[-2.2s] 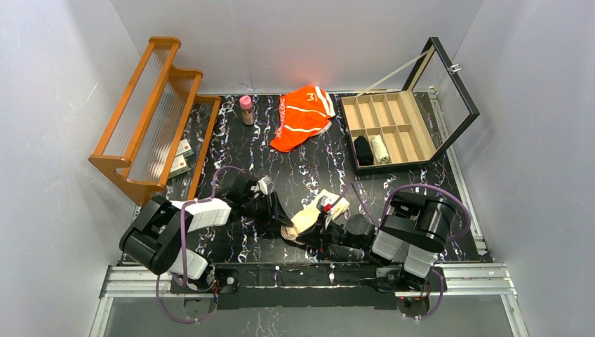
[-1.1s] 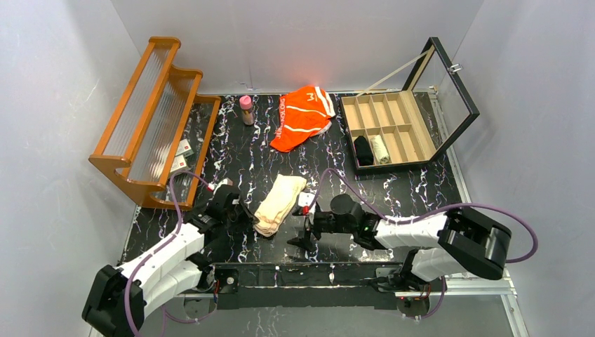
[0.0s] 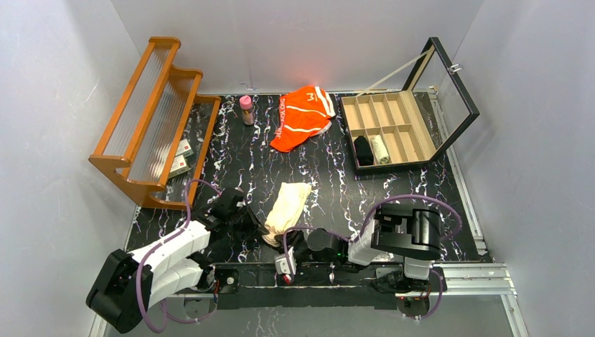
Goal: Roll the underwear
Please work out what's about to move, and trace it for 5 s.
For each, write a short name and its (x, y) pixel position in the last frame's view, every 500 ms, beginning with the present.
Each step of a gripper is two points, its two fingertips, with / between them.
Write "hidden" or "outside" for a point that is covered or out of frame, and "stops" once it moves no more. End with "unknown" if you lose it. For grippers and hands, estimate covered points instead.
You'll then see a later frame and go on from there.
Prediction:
cream underwear: (286, 213) (291, 216) (302, 213) (310, 211) (313, 210) (316, 209) (313, 207) (292, 210) (272, 213) stops
robot's left gripper: (268, 233)/(268, 233) (264, 233)/(271, 228) (260, 229)/(272, 219) (265, 225)/(279, 218) (275, 226)/(288, 220) (291, 222)/(301, 216) (295, 220)/(297, 219) (275, 218)/(277, 217) (253, 229)/(255, 228) stops
robot's right gripper: (276, 245)/(275, 237) (277, 242)/(277, 238) (282, 242)/(284, 239) (299, 227)/(301, 227) (305, 224)/(306, 225) (306, 224)/(307, 225) (306, 224)/(308, 226) (299, 216)/(311, 214) (278, 241)/(281, 222) (264, 243)/(264, 228) (267, 238)/(267, 230)

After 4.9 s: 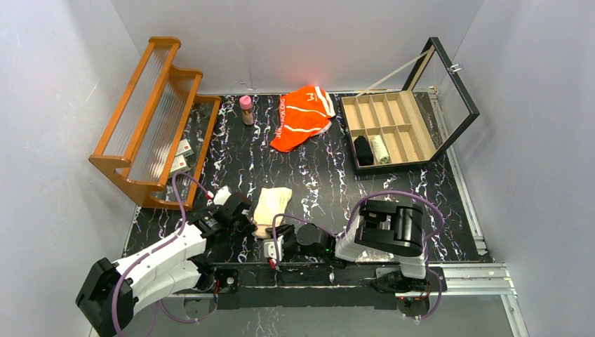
robot's left gripper: (253, 229)/(255, 227) (243, 234)/(257, 223) (245, 226)/(261, 213) (249, 227)/(266, 216) (255, 227)/(269, 217) (261, 224)/(267, 219) (262, 223)/(263, 222) (260, 223)/(262, 222) (260, 224)/(262, 222) (251, 228)/(263, 219) (253, 227)/(267, 215)
robot's right gripper: (267, 239)/(267, 229) (269, 236)/(269, 231) (272, 235)/(273, 231) (278, 221)/(279, 220) (281, 220)/(283, 221) (279, 219)/(282, 220) (275, 214)/(286, 212) (281, 234)/(284, 214) (273, 230)/(272, 216) (274, 224)/(274, 223) (272, 229)/(272, 228)

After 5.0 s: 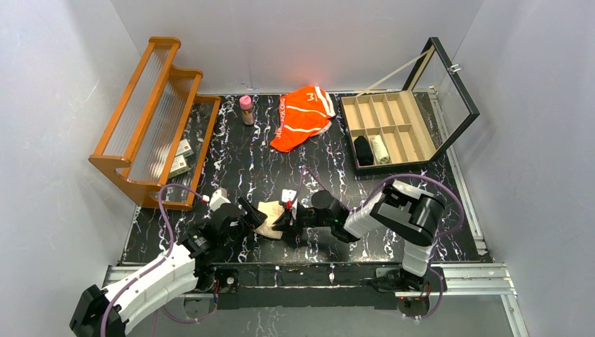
cream underwear: (271, 220) (274, 219) (277, 219) (280, 219) (278, 220) (274, 224) (277, 223) (281, 221) stops
robot's left gripper: (251, 228)/(265, 216) (256, 226)/(264, 220) (260, 223)/(262, 221) (265, 221)/(267, 220) (266, 222)/(268, 220) (255, 227)/(268, 218) (248, 226)/(263, 214) (259, 226)/(273, 216) (269, 220)/(275, 215) stops
robot's right gripper: (273, 228)/(273, 226) (273, 229)/(274, 228) (275, 234)/(281, 222) (270, 239)/(271, 218) (274, 237)/(275, 227) (270, 234)/(271, 229) (275, 228)/(276, 225) (280, 221)/(282, 220) (281, 221)/(286, 218) (285, 218)/(294, 205) (281, 233)/(284, 214)

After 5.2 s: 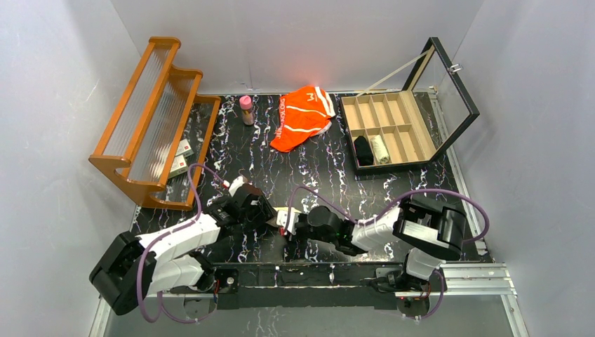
robot's left gripper: (265, 221)/(276, 214) (261, 224)/(277, 213) (270, 218)/(283, 208) (277, 212)/(281, 209) (277, 212)/(281, 209) (276, 213)/(279, 210) (269, 217)/(282, 208) (276, 213)/(281, 209) (278, 211)/(283, 208) (279, 211)/(284, 207) (265, 216)/(281, 203)
robot's right gripper: (284, 224)/(284, 220) (286, 221)/(287, 218) (289, 219)/(291, 217) (287, 217)/(290, 212) (288, 216)/(293, 198) (288, 222)/(289, 215) (288, 220)/(289, 217) (284, 226)/(289, 214) (281, 226)/(288, 206) stops

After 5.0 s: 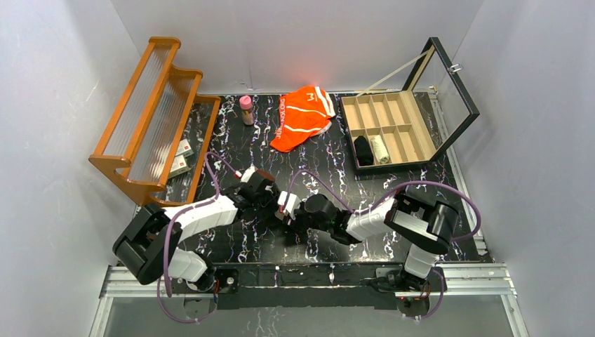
cream underwear: (283, 213) (293, 193) hidden hidden hidden hidden hidden (397, 150) stops
robot's left gripper: (276, 212)/(287, 203) (251, 215)/(268, 199) (245, 215)/(263, 199) (246, 213)/(266, 199) stops
robot's right gripper: (285, 220)/(289, 210) (296, 201)/(303, 195) (343, 147)/(353, 145) (389, 144)/(399, 141) (396, 144)/(405, 141) (393, 150)/(402, 146) (391, 151)/(402, 148) (389, 149)/(407, 143) (391, 142)/(405, 138) (390, 148)/(398, 146) (393, 149)/(402, 147)

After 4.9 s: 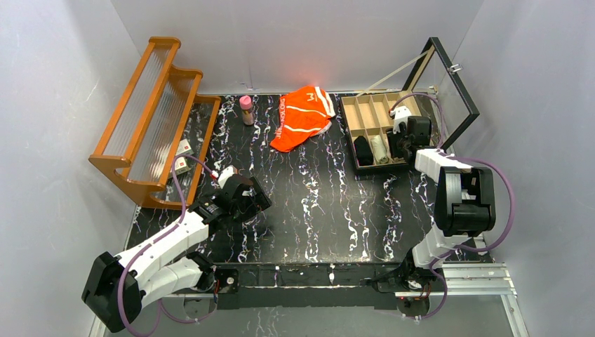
robot's left gripper: (250, 215)/(270, 201) (250, 215)/(270, 201) (251, 214)/(271, 201) (252, 214)/(272, 201) (253, 214)/(273, 201) (253, 214)/(273, 201) (253, 214)/(273, 201) (253, 214)/(273, 201) (254, 214)/(274, 201) (253, 214)/(274, 201) (240, 208)/(262, 195)
robot's right gripper: (390, 149)/(399, 146) (393, 149)/(401, 147) (393, 151)/(400, 150) (393, 141)/(406, 140) (388, 150)/(405, 148) (391, 153)/(401, 152) (393, 156)/(401, 154) (391, 151)/(406, 148) (397, 148)/(401, 147) (392, 149)/(403, 149) (332, 132)/(348, 127)

